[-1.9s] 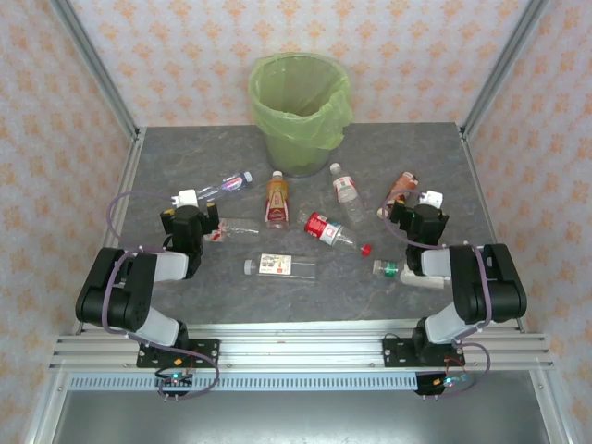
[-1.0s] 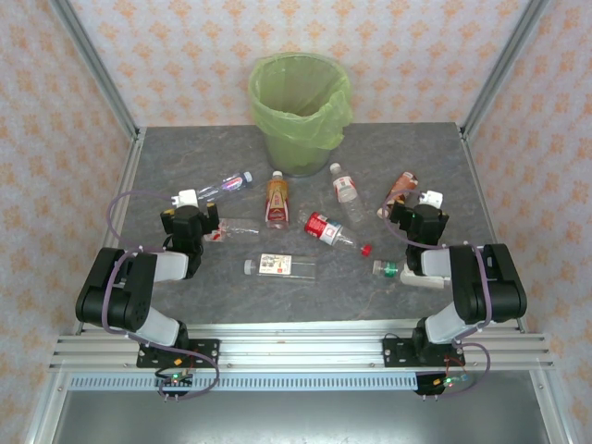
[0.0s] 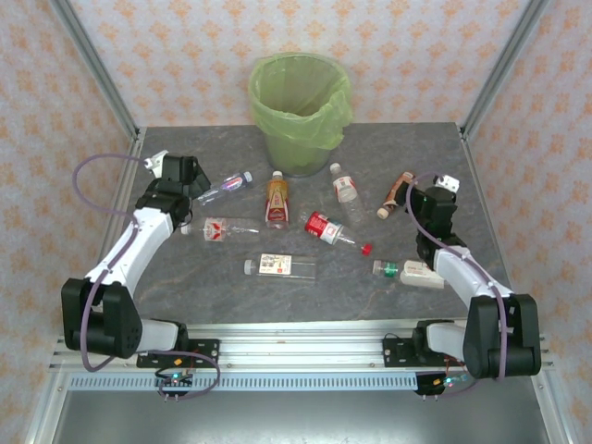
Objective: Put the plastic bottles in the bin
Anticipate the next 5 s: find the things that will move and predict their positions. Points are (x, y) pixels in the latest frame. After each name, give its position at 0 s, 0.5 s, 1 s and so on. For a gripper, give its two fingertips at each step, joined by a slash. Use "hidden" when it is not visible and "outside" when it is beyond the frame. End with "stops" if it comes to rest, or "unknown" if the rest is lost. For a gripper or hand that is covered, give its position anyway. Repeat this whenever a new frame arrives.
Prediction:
small clear bottle with purple label: (223, 187) (223, 187) (223, 187) (224, 186) (224, 185) (220, 173) (223, 160) (237, 124) (259, 72) (277, 74) (278, 81)
robot's left gripper: (163, 194)/(194, 176) (184, 182)/(216, 190) (202, 180)/(225, 198) (210, 183)/(228, 199) (220, 184)/(230, 194) (216, 175)/(227, 181) (212, 173)/(227, 172) (228, 123)/(244, 121) (252, 77)/(268, 75) (269, 77)/(284, 75) (268, 88)/(287, 86)
robot's right gripper: (408, 185)/(438, 199) (393, 184)/(421, 196) (392, 188)/(420, 199) (394, 188)/(422, 199) (395, 186)/(423, 197) (392, 186)/(421, 197) (398, 185)/(424, 199) (391, 191)/(416, 203) (391, 195)/(417, 207) (392, 196)/(418, 208) (391, 202)/(417, 214)

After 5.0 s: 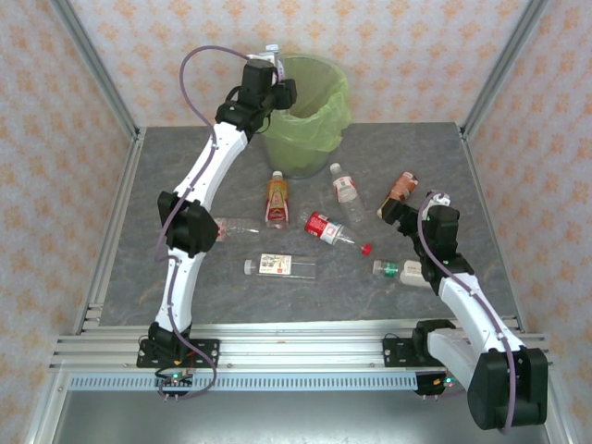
clear bottle with white and red label: (348, 193) (348, 193) (348, 193) (348, 193) (348, 193) (348, 193) (350, 192) (352, 191) (360, 180) (368, 169) (371, 143)
robot's left gripper: (268, 88)/(287, 86) (271, 84)/(293, 80) (254, 91)/(279, 85) (214, 138)/(245, 129) (196, 175)/(229, 161) (191, 178)/(224, 163) (189, 181)/(222, 166) (185, 184)/(218, 168) (178, 187)/(210, 169) (175, 192)/(206, 173) (175, 195)/(205, 175)
robot's right gripper: (391, 202)/(417, 214) (390, 205)/(416, 217) (375, 210)/(402, 218) (362, 204)/(389, 212) (345, 199)/(374, 203) (343, 200)/(373, 200) (340, 198)/(366, 195) (343, 197)/(364, 195) (352, 195)/(368, 194) (359, 178)/(377, 179) (364, 155)/(381, 157)

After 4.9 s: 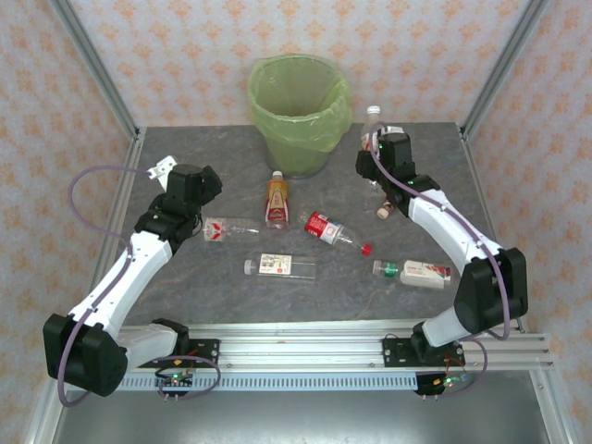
clear bottle with white and red label: (372, 149) (369, 118) (354, 75) (333, 46) (319, 54) (313, 79) (309, 105) (309, 119) stops
bin with green liner: (300, 114) (300, 114) (300, 114) (300, 114) (300, 113) (303, 113) (307, 112) (311, 112) stops
robot's left gripper: (175, 194)/(205, 175) (175, 195)/(205, 175) (173, 196)/(203, 176) (173, 201)/(201, 179) (174, 207)/(201, 184) (167, 209)/(194, 185) (167, 210)/(194, 186) (168, 212)/(196, 188) (179, 224)/(203, 198) (193, 244)/(209, 214) (202, 246)/(212, 215)
robot's right gripper: (364, 157)/(382, 159) (358, 126)/(375, 129) (343, 73)/(358, 76) (321, 47)/(336, 49) (304, 64)/(320, 63) (303, 79)/(320, 75) (301, 91)/(322, 86) (301, 95)/(327, 89) (314, 69)/(346, 59) (332, 115)/(364, 103) (336, 155)/(365, 148)

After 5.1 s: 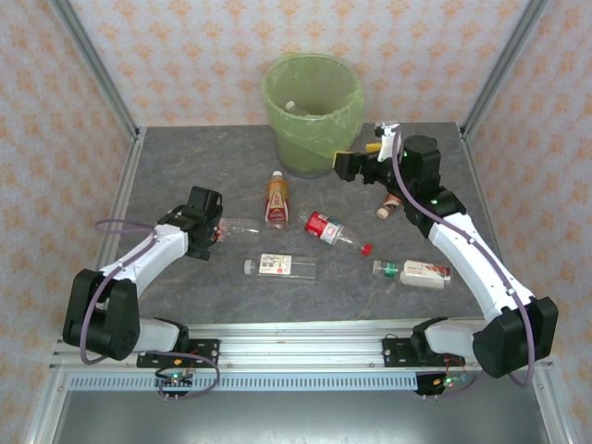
clear bottle with red-patterned label: (222, 229) (222, 229) (221, 230) (221, 228) (220, 212) (222, 180) (241, 126) (273, 90) (288, 72) (290, 67) (305, 88)
robot's left gripper: (203, 247)/(212, 215) (210, 245)/(217, 214) (213, 245)/(222, 220) (214, 237)/(224, 222) (211, 214)/(223, 203) (212, 182)/(227, 171) (231, 120)/(249, 113) (264, 89)/(283, 85) (280, 65)/(299, 61) (280, 62)/(301, 58) (281, 75)/(305, 71)
robot's right gripper: (337, 154)/(366, 148) (338, 152)/(366, 148) (338, 152)/(366, 147) (336, 160)/(364, 154) (332, 181)/(358, 169) (332, 194)/(357, 181) (328, 208)/(352, 193) (328, 210)/(352, 194) (333, 214)/(358, 196) stops

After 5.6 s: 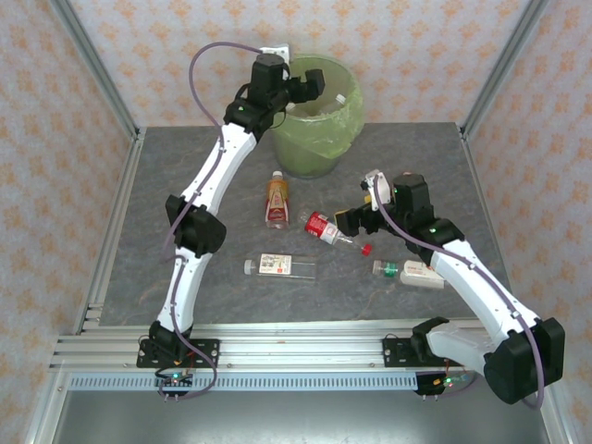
square clear bottle with white label: (281, 266) (281, 266) (281, 266) (281, 266) (281, 266) (281, 266) (281, 266) (281, 266) (281, 265) (279, 253) (277, 238)
robot's left gripper: (284, 79)/(316, 75) (282, 74)/(314, 69) (267, 115)/(297, 110) (223, 155)/(254, 146) (184, 184)/(214, 165) (179, 190)/(208, 169) (179, 192)/(208, 171) (178, 194)/(207, 173) (178, 195)/(207, 174) (178, 196)/(207, 175) (172, 205)/(198, 181)
robot's right gripper: (338, 215)/(365, 200) (337, 223)/(363, 209) (309, 261)/(325, 236) (301, 278)/(307, 247) (310, 284)/(311, 254) (310, 285)/(309, 256) (307, 284)/(308, 258) (306, 281)/(307, 261) (306, 281)/(308, 260) (303, 270)/(305, 248) (299, 258)/(303, 235)

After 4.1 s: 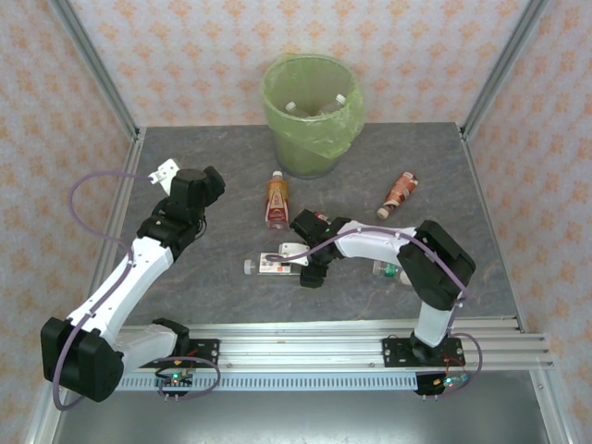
square clear bottle with white label: (281, 265) (279, 250) (277, 235) (289, 198) (301, 151) (304, 111) (300, 75) (304, 69) (308, 68) (307, 109) (306, 114)
robot's left gripper: (178, 195)/(207, 174) (177, 197)/(206, 175) (171, 206)/(198, 181) (178, 203)/(206, 180) (195, 190)/(223, 173) (193, 189)/(222, 173) (185, 194)/(215, 177) (182, 197)/(213, 180) (181, 197)/(212, 180) (181, 199)/(212, 182) (190, 197)/(220, 182)
robot's right gripper: (306, 280)/(308, 260) (302, 268)/(305, 246) (297, 255)/(303, 231) (298, 222)/(311, 201) (306, 180)/(322, 160) (319, 148)/(331, 126) (316, 108)/(330, 86) (320, 102)/(335, 82) (322, 100)/(339, 80) (320, 100)/(344, 74) (334, 92)/(367, 69)

